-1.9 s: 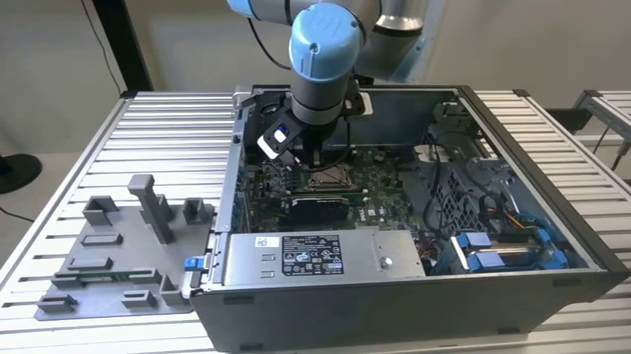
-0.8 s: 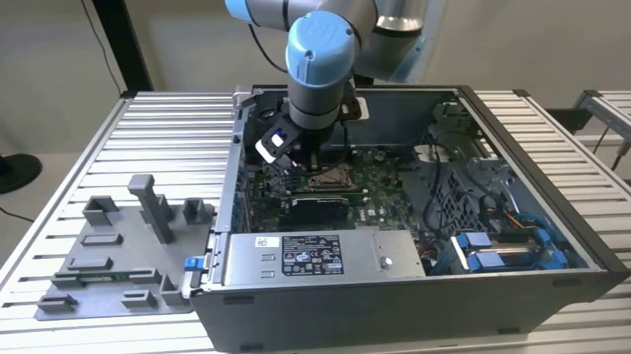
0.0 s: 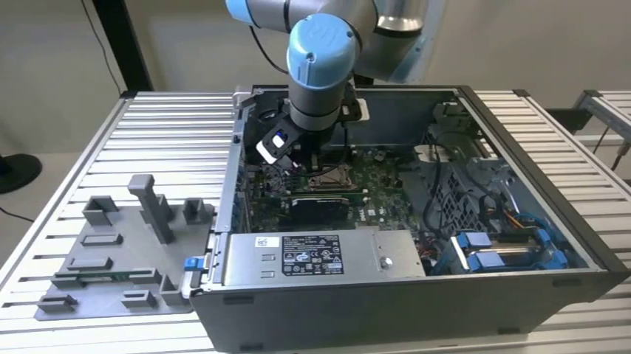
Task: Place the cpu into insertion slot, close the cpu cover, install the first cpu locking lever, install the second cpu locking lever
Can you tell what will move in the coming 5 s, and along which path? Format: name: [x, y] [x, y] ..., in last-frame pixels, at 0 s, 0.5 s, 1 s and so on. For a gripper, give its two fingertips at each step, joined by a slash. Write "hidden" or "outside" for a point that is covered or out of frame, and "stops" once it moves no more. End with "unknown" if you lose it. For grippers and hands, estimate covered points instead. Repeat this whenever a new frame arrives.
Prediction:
gripper: [308, 161]/[308, 161] [313, 162]/[313, 162] [315, 162]/[315, 162] [317, 163]/[317, 163] [319, 163]/[319, 163] [321, 163]/[321, 163] [323, 163]/[323, 163] stops

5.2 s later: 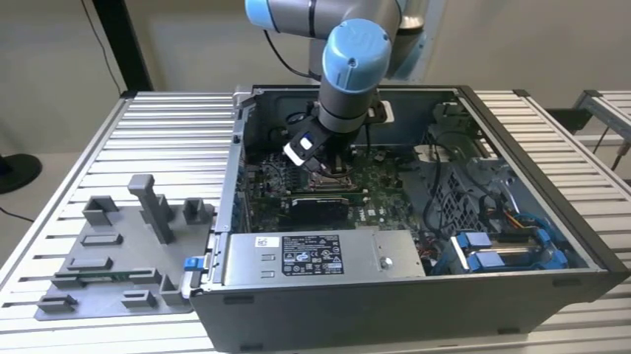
gripper: [328, 163]/[328, 163] [328, 163]/[328, 163] [329, 163]/[329, 163] [329, 163]/[329, 163] [330, 157]/[330, 157] [327, 154]/[327, 154] [321, 154]/[321, 154] stops

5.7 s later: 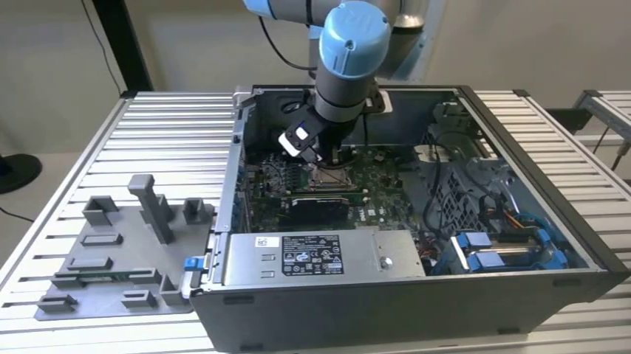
gripper: [324, 156]/[324, 156] [325, 157]/[325, 157] [326, 158]/[326, 158] [327, 159]/[327, 159] [327, 161]/[327, 161] [327, 163]/[327, 163] [328, 162]/[328, 162] [328, 156]/[328, 156] [327, 149]/[327, 149] [319, 148]/[319, 148] [313, 147]/[313, 147]

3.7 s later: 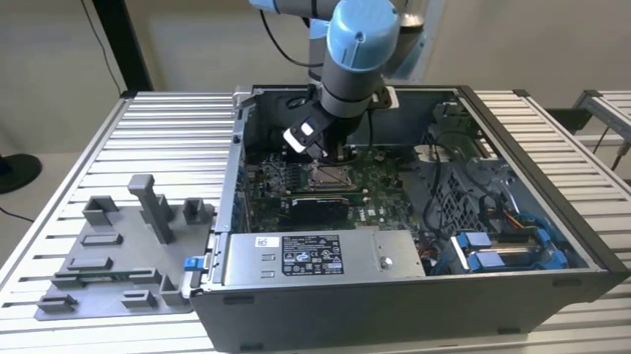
gripper: [328, 153]/[328, 153] [324, 149]/[324, 149] [315, 148]/[315, 148] [312, 146]/[312, 146] [312, 148]/[312, 148] [312, 153]/[312, 153] [312, 152]/[312, 152] [312, 148]/[312, 148] [313, 148]/[313, 148] [308, 150]/[308, 150] [307, 152]/[307, 152]

